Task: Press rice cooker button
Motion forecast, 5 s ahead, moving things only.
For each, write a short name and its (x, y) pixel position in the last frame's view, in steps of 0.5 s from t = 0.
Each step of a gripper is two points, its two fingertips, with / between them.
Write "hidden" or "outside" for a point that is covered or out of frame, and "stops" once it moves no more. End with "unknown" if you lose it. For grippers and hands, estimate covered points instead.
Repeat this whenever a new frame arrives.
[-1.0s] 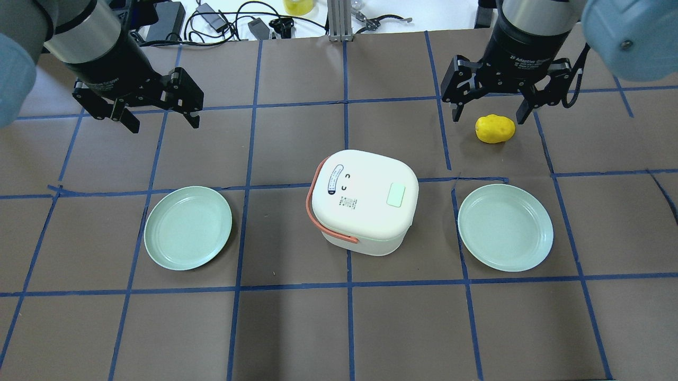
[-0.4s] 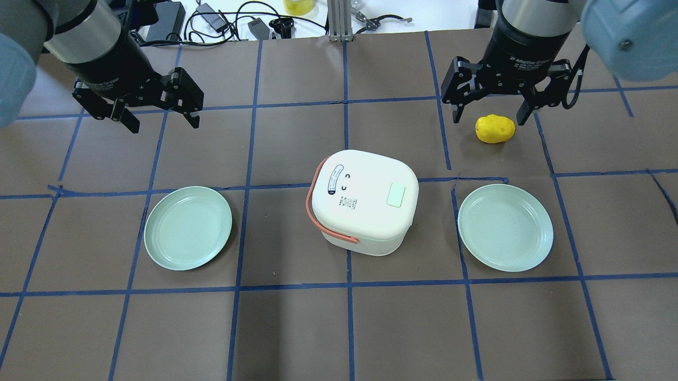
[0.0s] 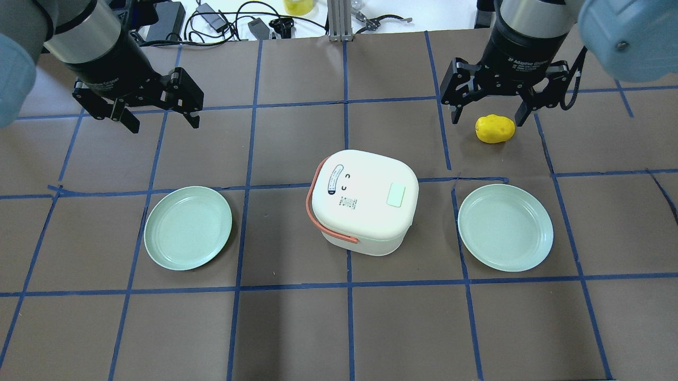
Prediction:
right gripper: (454, 123)/(519, 125) (453, 126)/(517, 129) (447, 132)/(502, 135) (435, 145)/(463, 147) (420, 158)/(424, 160) (401, 177)/(406, 178) (395, 193)/(399, 194) (393, 197)/(397, 198) (391, 200)/(395, 201) stops

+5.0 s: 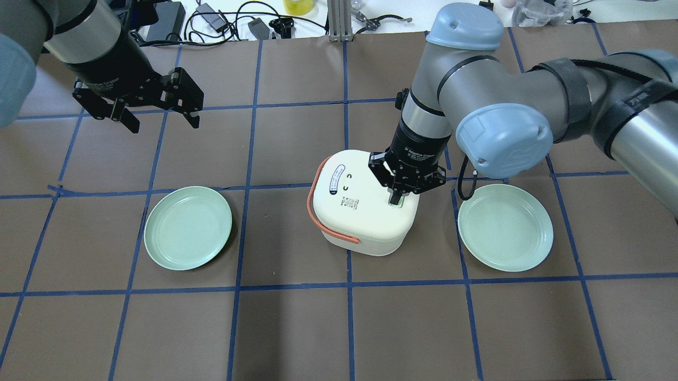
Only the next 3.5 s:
white rice cooker lid: (367, 194) (365, 194) (359, 185) (345, 168) (334, 164) (323, 159) stops
right gripper: (392, 203)/(396, 204) (393, 200)/(397, 201) (400, 180)/(404, 181) (423, 145)/(433, 146) (449, 131)/(483, 133) (475, 118)/(534, 120) (484, 114)/(549, 116) (476, 113)/(540, 115)

